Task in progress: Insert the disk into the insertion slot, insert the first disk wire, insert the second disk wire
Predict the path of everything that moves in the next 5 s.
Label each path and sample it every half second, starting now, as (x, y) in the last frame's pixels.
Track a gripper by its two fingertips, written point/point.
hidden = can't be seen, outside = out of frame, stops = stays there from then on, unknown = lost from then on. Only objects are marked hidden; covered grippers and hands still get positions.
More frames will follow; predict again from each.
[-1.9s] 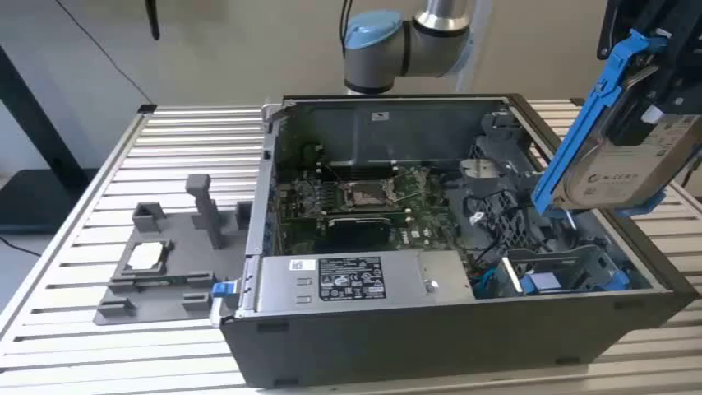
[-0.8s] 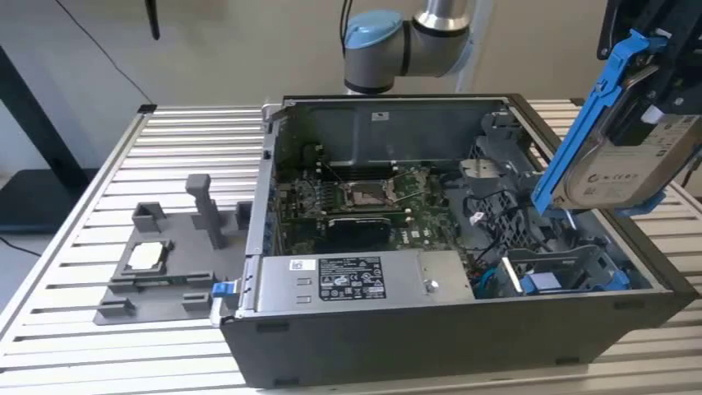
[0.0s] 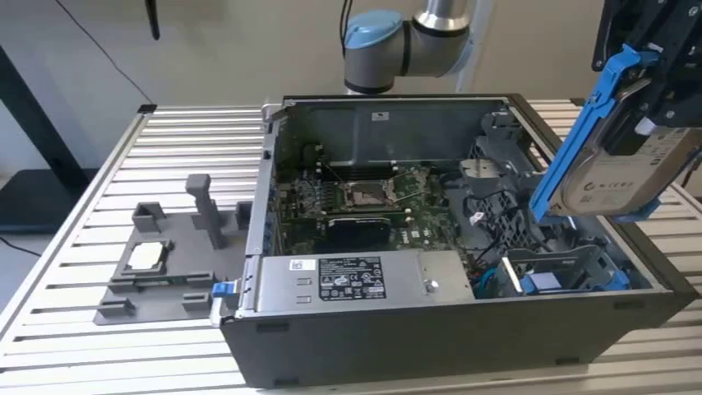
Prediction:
hard disk in blue caddy: (636, 146) (630, 154) (624, 162) (618, 170) (612, 178) (607, 187) (603, 194) (599, 201) (596, 206) (593, 211) (591, 216)
gripper: (601, 135)/(618, 151) (595, 143)/(612, 160) (590, 152)/(606, 168) (585, 160)/(600, 177) (579, 168)/(594, 185) (575, 175)/(589, 192) (571, 183)/(585, 200) (567, 190)/(581, 207) (566, 195)/(580, 212) (565, 200)/(578, 217) (562, 205)/(574, 222)

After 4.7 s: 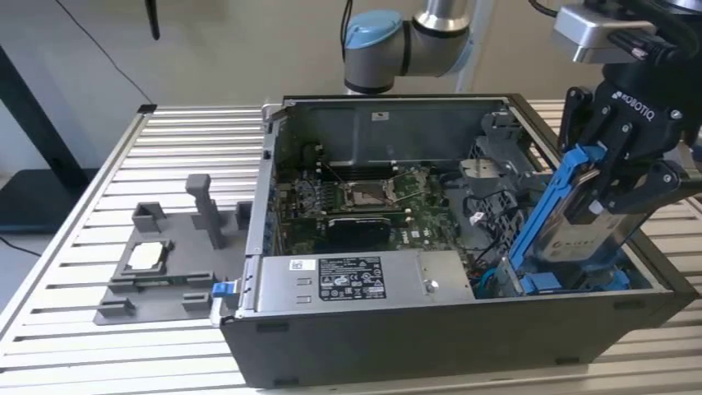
hard disk in blue caddy: (592, 213) (590, 218) (587, 222) (584, 227) (582, 235) (580, 241) (580, 241) (578, 240) (576, 241) (566, 256) (544, 292)
gripper: (564, 201)/(577, 218) (560, 207)/(572, 224) (556, 213)/(568, 230) (553, 217)/(565, 234) (553, 216)/(567, 236) (551, 212)/(570, 239) (551, 212)/(570, 239) (552, 216)/(566, 236) (551, 217)/(563, 233) (550, 217)/(562, 234) (551, 210)/(567, 232)

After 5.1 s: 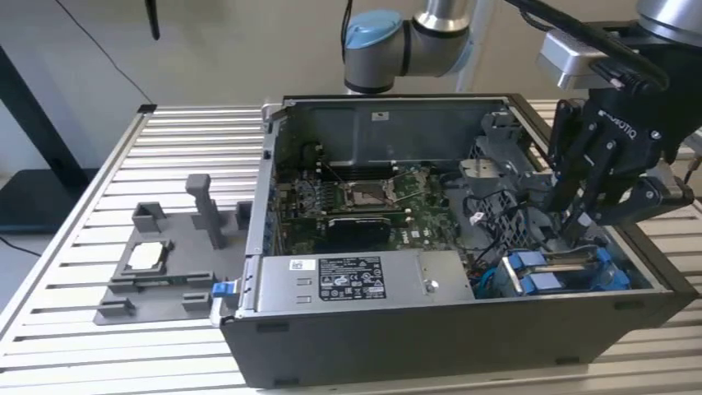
gripper: (552, 208)/(567, 231) (552, 201)/(567, 224) (560, 196)/(575, 218) (561, 187)/(576, 208) (567, 188)/(582, 209) (570, 190)/(585, 211) (572, 192)/(585, 210) (575, 198)/(580, 205) (576, 199)/(581, 205) (581, 202)/(586, 208) (583, 205)/(588, 211)

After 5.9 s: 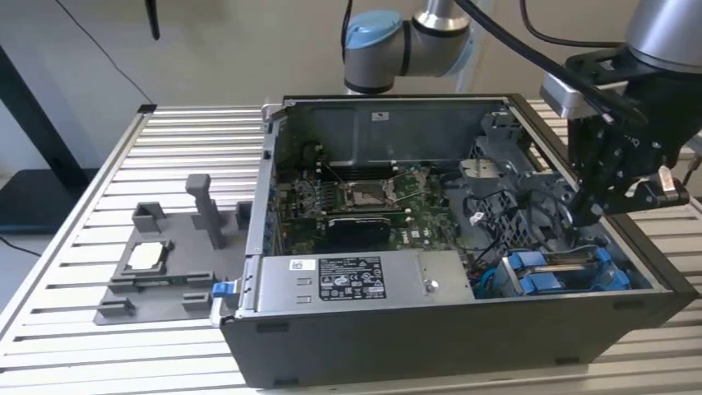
gripper: (577, 212)/(582, 219) (575, 218)/(579, 225) (575, 223)/(580, 229) (575, 226)/(579, 233) (574, 229)/(578, 236) (573, 233)/(578, 240) (572, 236)/(577, 243) stops

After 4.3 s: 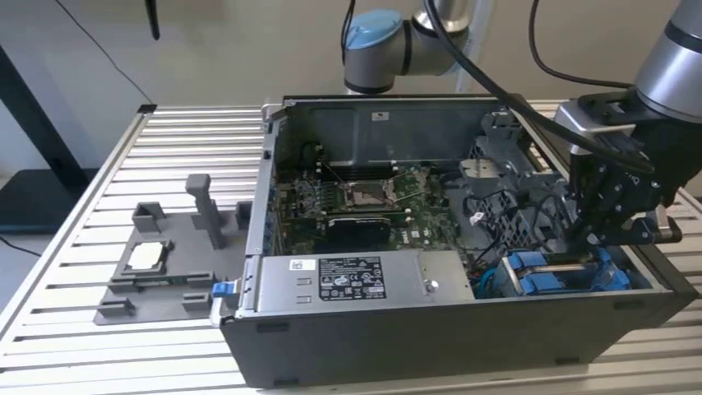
gripper: (572, 240)/(576, 246) (573, 240)/(577, 247) (572, 241)/(576, 248) (571, 243)/(575, 250) (568, 244)/(574, 253) (569, 237)/(579, 254) (572, 229)/(582, 245) (570, 221)/(580, 238) (564, 213)/(574, 230) (554, 205)/(564, 222) (542, 197)/(551, 214)

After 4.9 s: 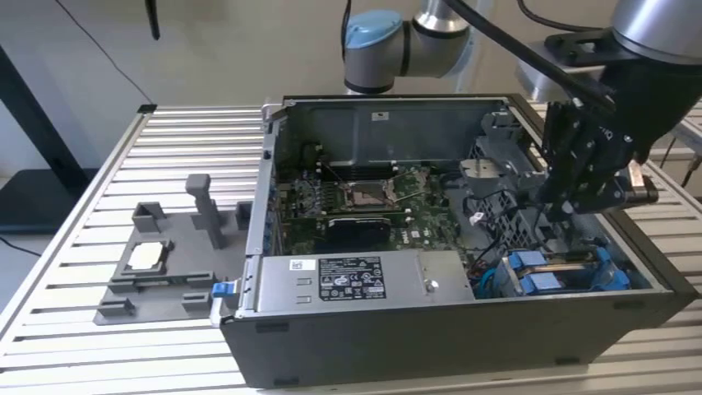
black disk wire: (497, 214) (497, 214) (497, 214) (497, 214) (497, 214) (497, 214) (497, 214) (499, 215) (502, 216) (506, 217) (512, 219)
gripper: (545, 199)/(554, 215) (529, 191)/(538, 207) (518, 183)/(525, 198) (512, 181)/(520, 197) (512, 184)/(519, 199) (510, 187)/(518, 202) (511, 189)/(517, 201) (512, 194)/(515, 198) (516, 195)/(518, 199) (521, 200)/(523, 204) (527, 207)/(529, 211)

